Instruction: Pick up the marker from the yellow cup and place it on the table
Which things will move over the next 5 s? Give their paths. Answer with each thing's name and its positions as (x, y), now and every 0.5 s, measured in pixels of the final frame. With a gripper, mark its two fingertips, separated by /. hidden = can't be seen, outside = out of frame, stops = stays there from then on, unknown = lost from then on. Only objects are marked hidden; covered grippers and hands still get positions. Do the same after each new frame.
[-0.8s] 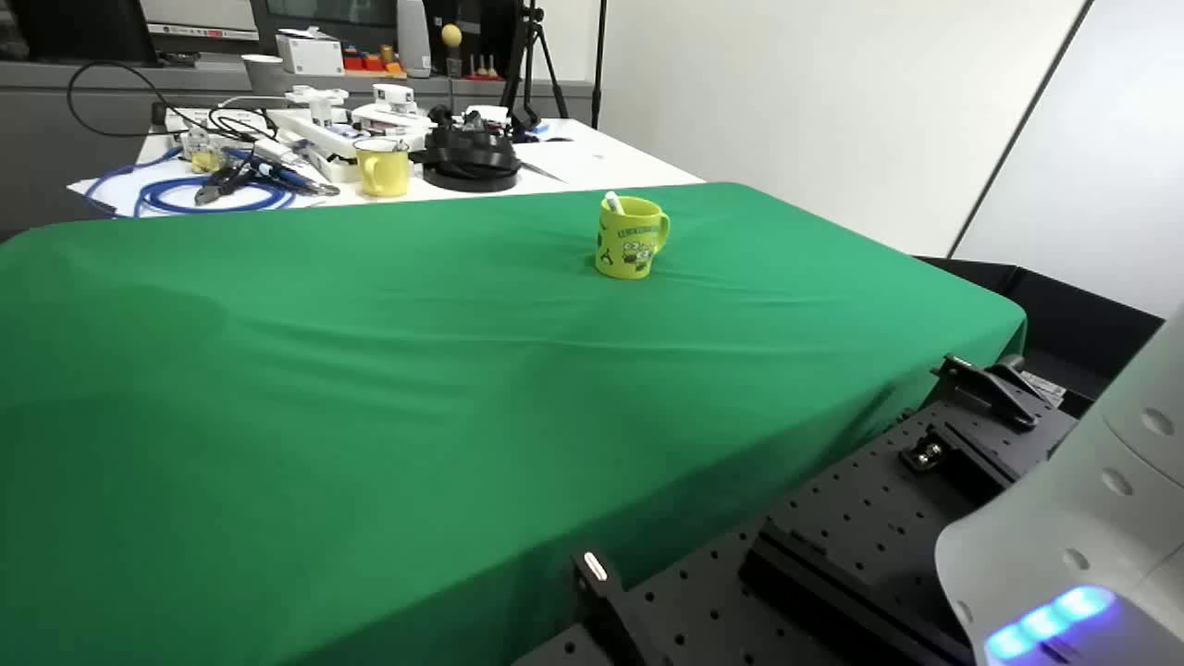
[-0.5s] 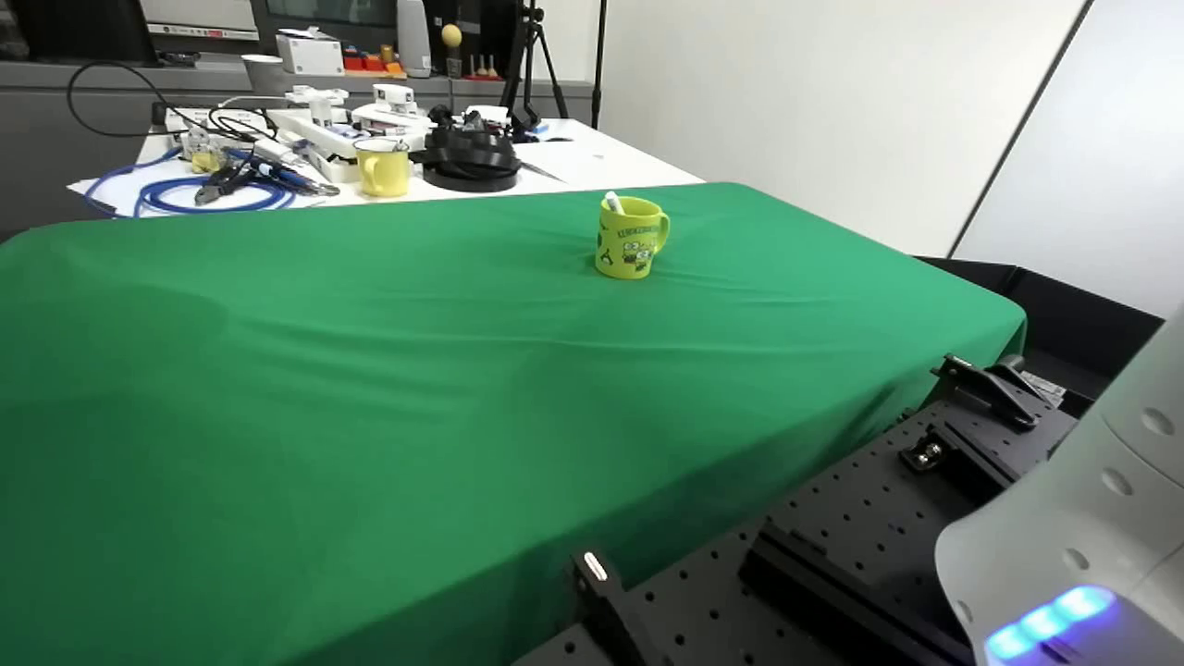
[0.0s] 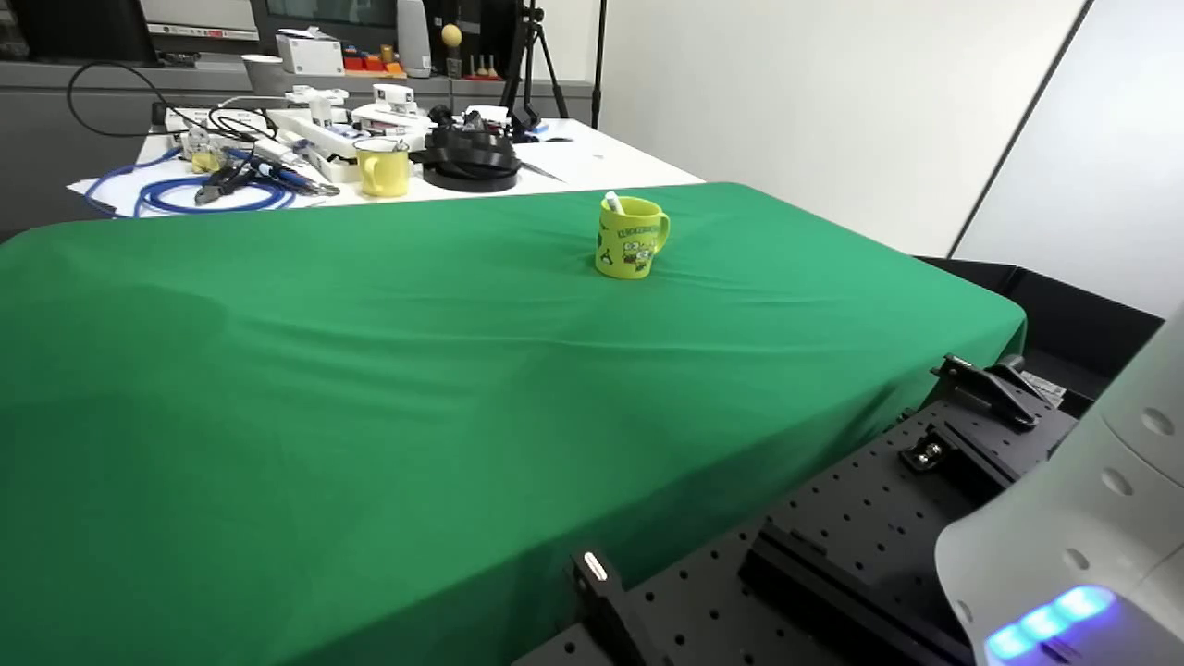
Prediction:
gripper: outside outside (718, 6)/(655, 20) (683, 34)/(622, 57) (686, 33)/(627, 60) (649, 93)/(591, 123) (615, 138)/(559, 163) (621, 160)/(569, 187) (632, 167)/(583, 195) (638, 168)/(590, 196) (641, 170)/(593, 198)

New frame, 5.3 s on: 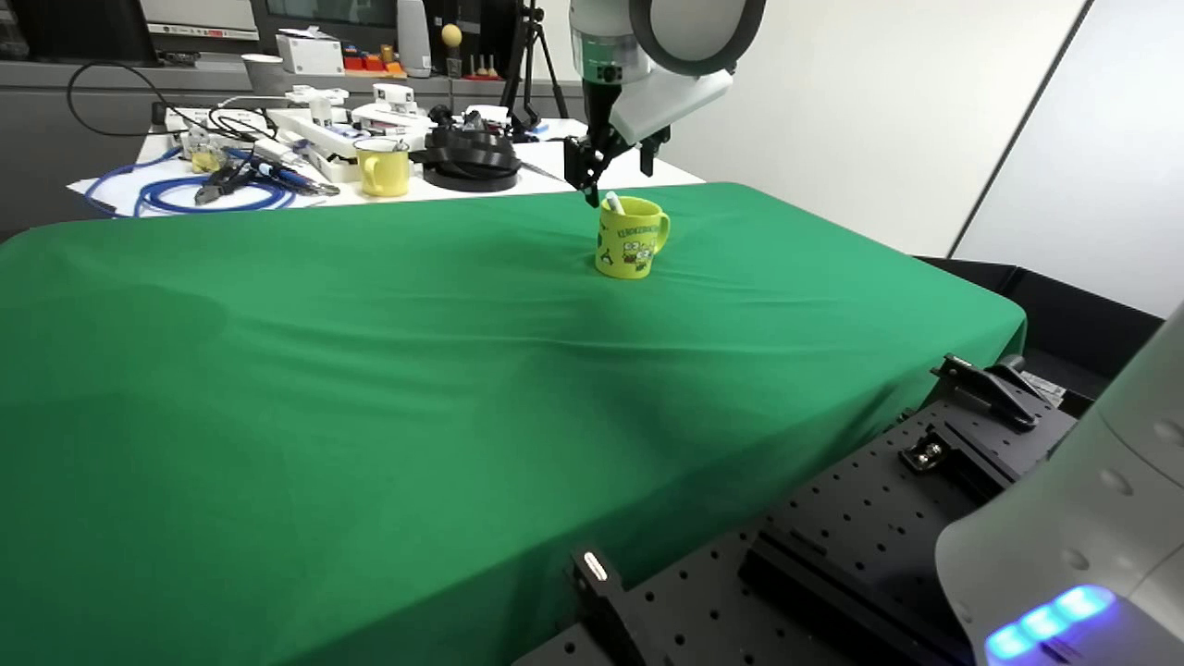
white marker with blue cap: (627, 231) (627, 231) (629, 231) (633, 229) (626, 207) (608, 166) (582, 145) (543, 161) (557, 226) (585, 302) (590, 317)
gripper: (641, 172)/(592, 200) (640, 178)/(594, 203) (627, 192)/(607, 202) (627, 193)/(617, 198) (623, 176)/(613, 180) (605, 132)/(594, 135) (581, 83)/(569, 85) (537, 105)/(525, 107) (528, 205)/(518, 208) (560, 273)/(551, 277) (548, 286)/(539, 290)

